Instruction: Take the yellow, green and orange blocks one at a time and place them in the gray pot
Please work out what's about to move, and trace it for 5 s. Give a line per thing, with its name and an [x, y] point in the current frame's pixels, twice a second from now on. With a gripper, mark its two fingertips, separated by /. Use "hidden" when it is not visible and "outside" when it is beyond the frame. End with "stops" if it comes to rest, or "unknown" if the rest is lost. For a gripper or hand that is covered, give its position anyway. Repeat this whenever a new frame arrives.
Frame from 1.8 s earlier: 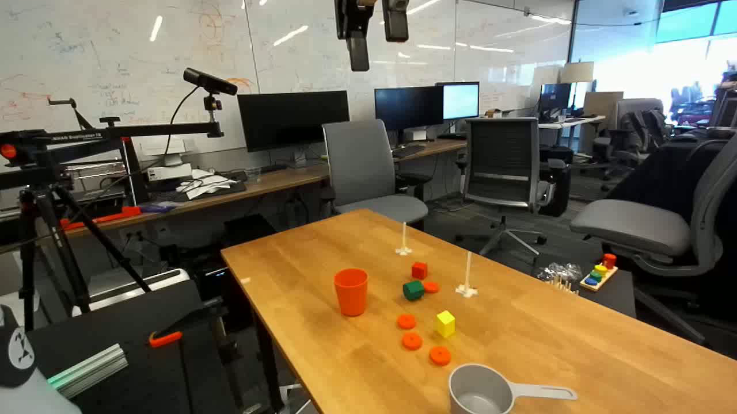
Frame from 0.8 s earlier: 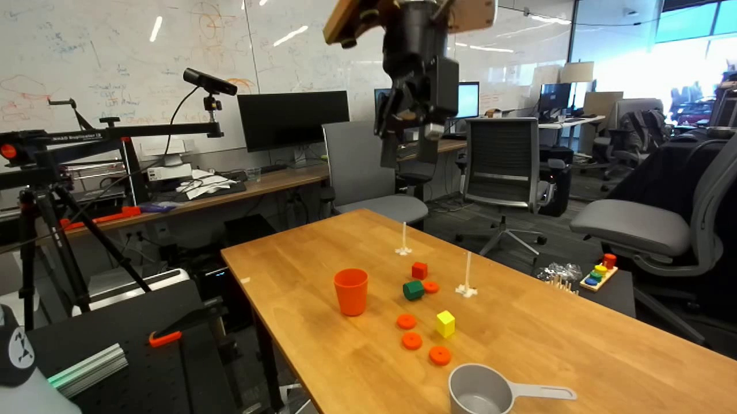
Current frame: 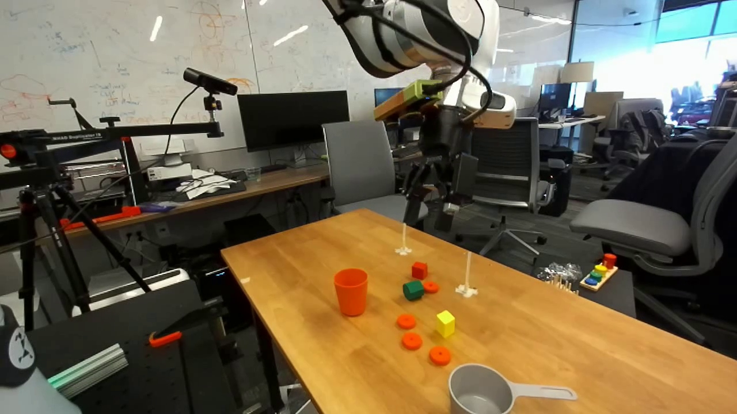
gripper: [443, 231]/[412, 226] [435, 281]/[420, 256] [434, 307]/[420, 281] [452, 308]/[437, 283] [457, 347]/[442, 319] [461, 340]/[445, 313] [460, 329]/[444, 303] [455, 324]/[439, 299] [450, 319]/[434, 295] [451, 321]/[436, 297] [451, 330]/[439, 312]

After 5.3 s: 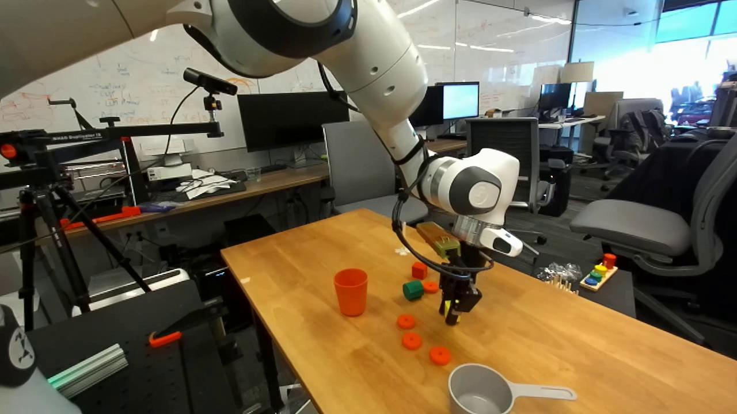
yellow block: [451, 313] [455, 308] [458, 303] [467, 338] [480, 400] stops
gripper: [450, 324]/[444, 315] [452, 321]/[446, 313] [456, 311]/[450, 303] [464, 332]/[460, 321] [479, 358]/[474, 336] [473, 356]/[464, 316] [415, 295]/[403, 271] [409, 284]/[391, 267] [425, 287]/[405, 271] [422, 298]/[403, 281] [425, 300]/[416, 291]

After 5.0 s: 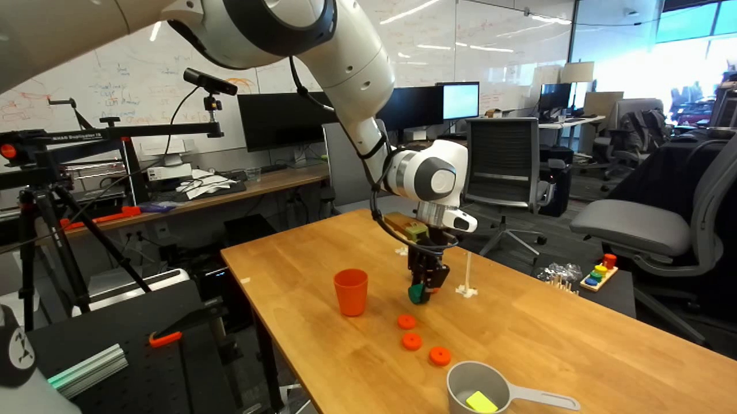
green block: [418, 293] [441, 282] [465, 279] [470, 337] [477, 359] [465, 383] stops
gripper: [425, 300]/[416, 291] [449, 289]/[439, 281] [475, 284]/[466, 275] [477, 352]/[470, 337] [486, 373]/[479, 353] [469, 360]/[459, 326] [428, 294]/[416, 272] [421, 253]/[402, 239] [421, 244]/[397, 234] [423, 257]/[398, 247] [431, 272]/[403, 264]

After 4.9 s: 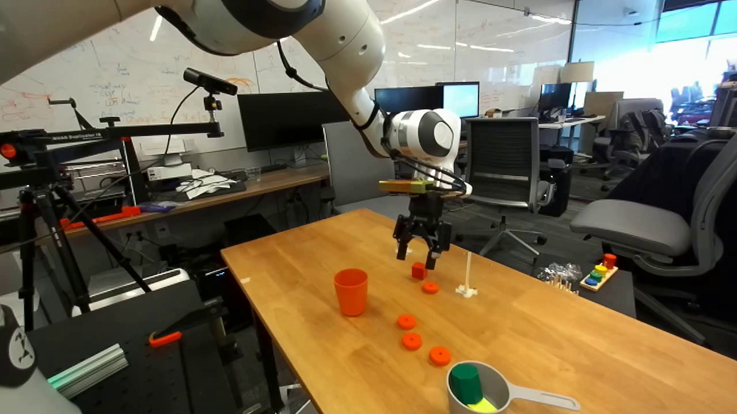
orange block: [419, 270] [419, 270] [419, 270] [419, 270] [419, 270] [419, 270] [419, 270] [426, 268] [445, 256] [467, 241] [470, 296]
gripper: [430, 269]/[402, 260] [426, 269]/[398, 262] [428, 256]/[400, 250] [432, 261]/[405, 254] [434, 265]/[407, 257] [436, 268]/[409, 260] [428, 271]/[411, 266] [432, 273]/[421, 269] [443, 245]/[432, 242] [470, 234]/[458, 229] [495, 274]/[485, 265]

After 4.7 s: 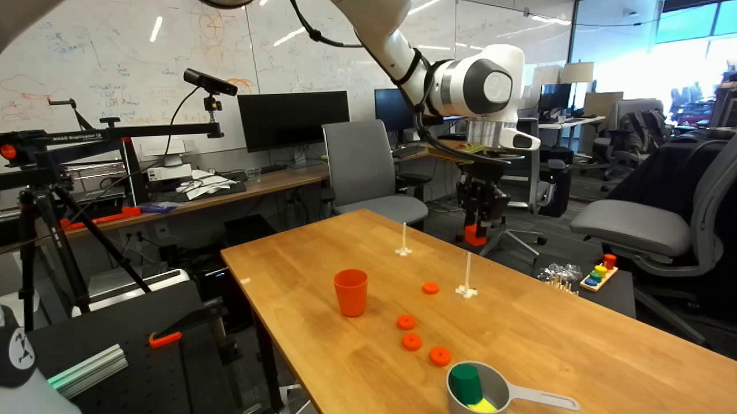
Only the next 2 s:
green block: [465, 383] [465, 383] [465, 383] [467, 383] [492, 388]
orange block: [474, 236] [468, 326] [456, 363] [444, 371] [472, 354]
gripper: [481, 236]/[470, 231] [492, 320]/[482, 308] [436, 391]/[431, 373] [445, 380]/[440, 364] [475, 362]/[468, 347]

